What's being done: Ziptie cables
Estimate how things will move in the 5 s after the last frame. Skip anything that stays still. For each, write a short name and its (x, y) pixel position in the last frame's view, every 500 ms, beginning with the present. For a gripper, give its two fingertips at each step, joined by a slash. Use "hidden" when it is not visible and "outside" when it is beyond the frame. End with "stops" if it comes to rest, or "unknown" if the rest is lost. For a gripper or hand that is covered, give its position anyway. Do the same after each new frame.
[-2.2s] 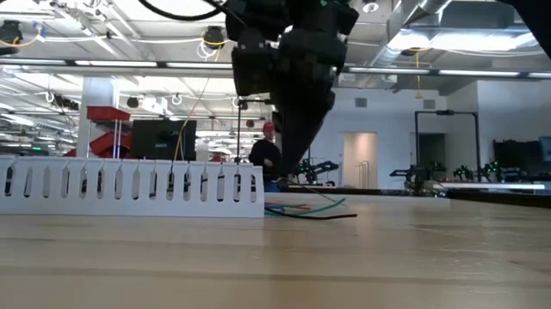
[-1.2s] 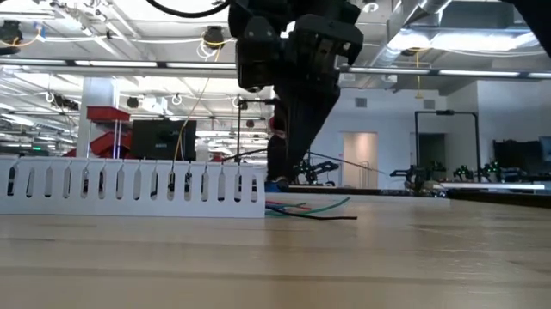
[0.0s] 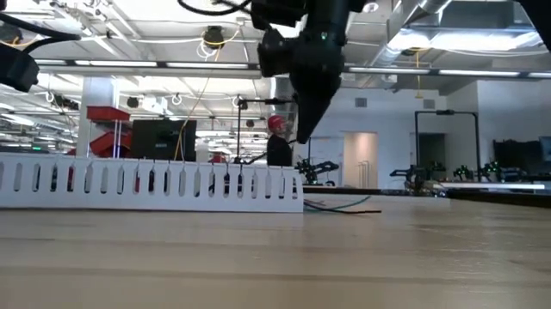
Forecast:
white slotted cable duct: (146, 184) (146, 184) (146, 185) (146, 186) (146, 186) (146, 186) (146, 186) (146, 186) (150, 187) (154, 187) (158, 187)
long black cable: (271, 152) (268, 155) (265, 158) (268, 158) (280, 154) (293, 149) (278, 155) (263, 161) (274, 166) (286, 172) (309, 181)
thick black cable: (339, 211) (338, 211) (337, 210) (335, 210) (334, 210) (333, 209) (334, 209) (334, 209) (342, 211) (350, 212) (359, 213)
green cable: (339, 207) (338, 207) (337, 207) (335, 207) (334, 206) (333, 205) (333, 205) (333, 205) (342, 207) (351, 209) (361, 211)
red cable: (313, 203) (312, 204) (311, 204) (310, 204) (308, 203) (307, 203) (308, 203) (308, 203) (316, 203) (324, 204) (331, 204)
right gripper: (299, 142)/(304, 143) (286, 158)/(294, 159) (274, 174)/(284, 174) (274, 187)/(285, 187) (295, 196)/(304, 196) (316, 206)/(322, 206) (279, 161)/(311, 160) (242, 116)/(300, 113) (260, 146)/(295, 145) (277, 176)/(289, 176) (294, 190)/(301, 190)

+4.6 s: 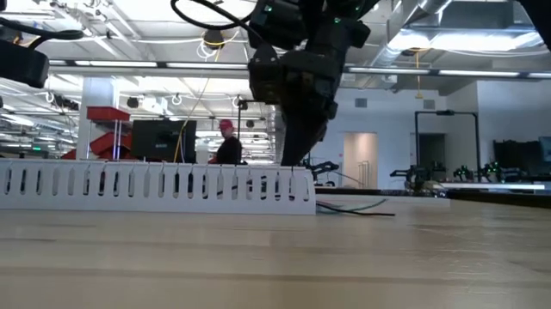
white slotted cable duct: (155, 187) (159, 187) (183, 188) (217, 189) stops
long black cable: (288, 173) (314, 183) (366, 202) (366, 180) stops
thick black cable: (351, 212) (361, 214) (411, 216) (438, 218) stops
green cable: (353, 209) (362, 211) (404, 209) (435, 213) stops
red cable: (325, 204) (332, 204) (376, 206) (401, 207) stops
left gripper: outside outside (2, 170)/(0, 170) (14, 158)/(7, 160) (86, 100)/(103, 85) (138, 23)/(152, 3) (168, 39)/(178, 23) (202, 80)/(212, 70) (217, 102)/(224, 94) stops
right gripper: (281, 182)/(288, 182) (298, 192)/(305, 192) (344, 197)/(356, 196) (365, 144)/(371, 145) (382, 139)/(388, 139) (412, 119)/(418, 120) (404, 139)/(410, 141) (413, 163)/(419, 165) (409, 161)/(415, 163) (388, 169)/(394, 171) (400, 196)/(411, 196)

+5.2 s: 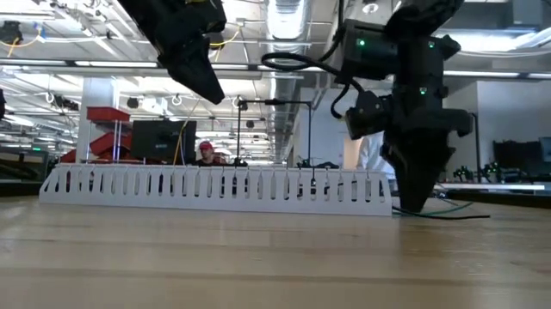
white slotted cable duct: (217, 189) (217, 189) (218, 189) (218, 188) (220, 188) (220, 188) (225, 188) (235, 189) stops
long black cable: (368, 181) (377, 148) (398, 169) (394, 166) (399, 175) (402, 178) (404, 172) (408, 158) (409, 135) (393, 150) (383, 165)
thick black cable: (438, 218) (439, 218) (440, 218) (435, 215) (436, 215) (437, 215) (444, 215) (459, 217) (467, 216) stops
green cable: (435, 213) (435, 213) (437, 213) (431, 211) (435, 212) (437, 212) (444, 214) (458, 215) (463, 216) (467, 215) (468, 215)
left gripper: (217, 104)/(224, 97) (218, 103)/(225, 97) (218, 103)/(224, 97) (216, 104)/(222, 98) (213, 106)/(219, 101) (210, 108)/(216, 103) (213, 110)/(219, 105) (226, 114)/(231, 107) (217, 164)/(227, 162) (204, 190)/(217, 190) (198, 191)/(212, 191)
right gripper: (403, 212)/(416, 213) (398, 172)/(405, 174) (427, 206)/(437, 207) (431, 199)/(440, 200) (442, 209)/(451, 209) (449, 213)/(459, 213) (462, 214)/(473, 214) (486, 218)/(500, 218) (522, 163)/(532, 163) (513, 118)/(523, 120) (420, 135)/(427, 137)

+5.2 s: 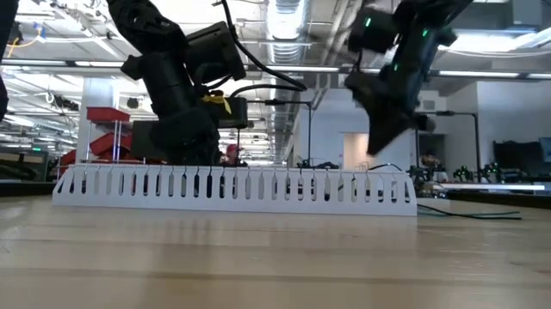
white slotted cable duct: (236, 190) (236, 190) (236, 190) (236, 190) (238, 190) (240, 190) (240, 190) (231, 190) (218, 188) (195, 187) (192, 187)
long black cable: (383, 165) (383, 165) (383, 165) (392, 164) (395, 163) (398, 162) (397, 165) (386, 168) (369, 169) (354, 170) (354, 169)
thick black cable: (467, 215) (467, 215) (467, 215) (467, 215) (469, 216) (471, 216) (471, 216) (459, 214) (445, 212) (427, 209) (424, 209)
green cable: (468, 215) (468, 215) (468, 215) (468, 215) (470, 216) (471, 216) (472, 216) (460, 214) (443, 212) (425, 209) (422, 208)
left gripper: (198, 191)/(212, 191) (198, 191)/(212, 191) (198, 191)/(212, 191) (198, 191)/(212, 191) (198, 191)/(212, 191) (198, 191)/(212, 191) (198, 191)/(212, 191) (198, 191)/(212, 191) (192, 191)/(206, 191) (188, 192)/(202, 192) (186, 192)/(199, 192)
right gripper: (368, 154)/(374, 155) (392, 158)/(398, 160) (378, 156)/(385, 158) (399, 169)/(405, 169) (404, 170)/(411, 171) (410, 171)/(417, 172) (402, 179)/(412, 179) (386, 181)/(395, 181) (367, 179)/(375, 179) (347, 176)/(355, 176) (351, 165)/(357, 166)

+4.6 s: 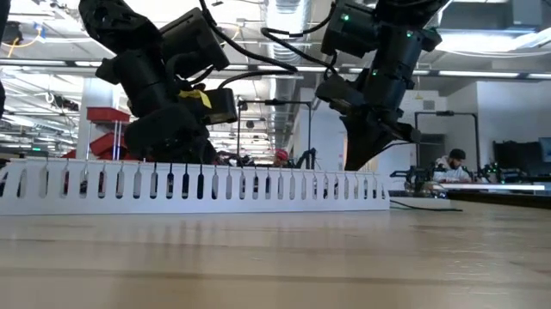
right gripper: (343, 176)/(350, 176) (353, 162)/(358, 164) (366, 174)/(373, 175) (366, 172)/(373, 173) (347, 150)/(353, 154) (352, 153)/(359, 157) (364, 164)/(371, 167) (358, 162)/(365, 165) (361, 170)/(369, 172) (368, 174)/(375, 176) (367, 175)/(375, 177)

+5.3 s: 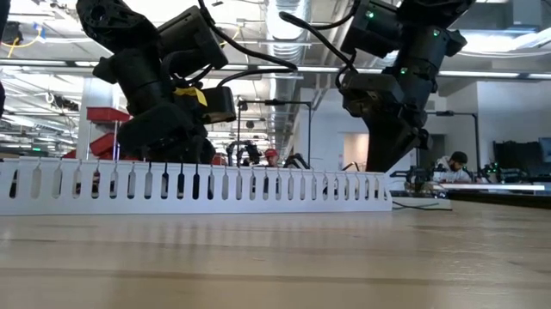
white slotted cable duct: (191, 187) (191, 187) (195, 188) (198, 188) (199, 188) (199, 188) (199, 188) (207, 188) (214, 189) (217, 189) (222, 189)
long black cable: (354, 163) (354, 163) (360, 162) (366, 161) (368, 160) (368, 160) (368, 160) (378, 160) (381, 161) (379, 165) (378, 166)
thick black cable: (421, 209) (421, 209) (427, 209) (434, 210) (435, 210) (435, 210) (435, 210) (449, 211) (455, 211) (458, 212) (461, 212)
green cable: (417, 206) (417, 206) (424, 207) (431, 208) (432, 209) (432, 209) (432, 209) (447, 209) (453, 209) (455, 209) (458, 210)
left gripper: (184, 192)/(198, 192) (186, 192)/(200, 192) (193, 193)/(206, 192) (200, 193)/(212, 192) (201, 193)/(214, 192) (201, 193)/(214, 192) (201, 193)/(214, 192) (200, 193)/(213, 192) stops
right gripper: (367, 176)/(375, 178) (363, 178)/(371, 179) (402, 181)/(409, 183) (440, 184)/(447, 186) (404, 162)/(411, 165) (373, 149)/(380, 152) (376, 158)/(384, 160) (387, 190)/(399, 190) (390, 191)/(401, 191) (387, 191)/(403, 192) (387, 192)/(404, 194)

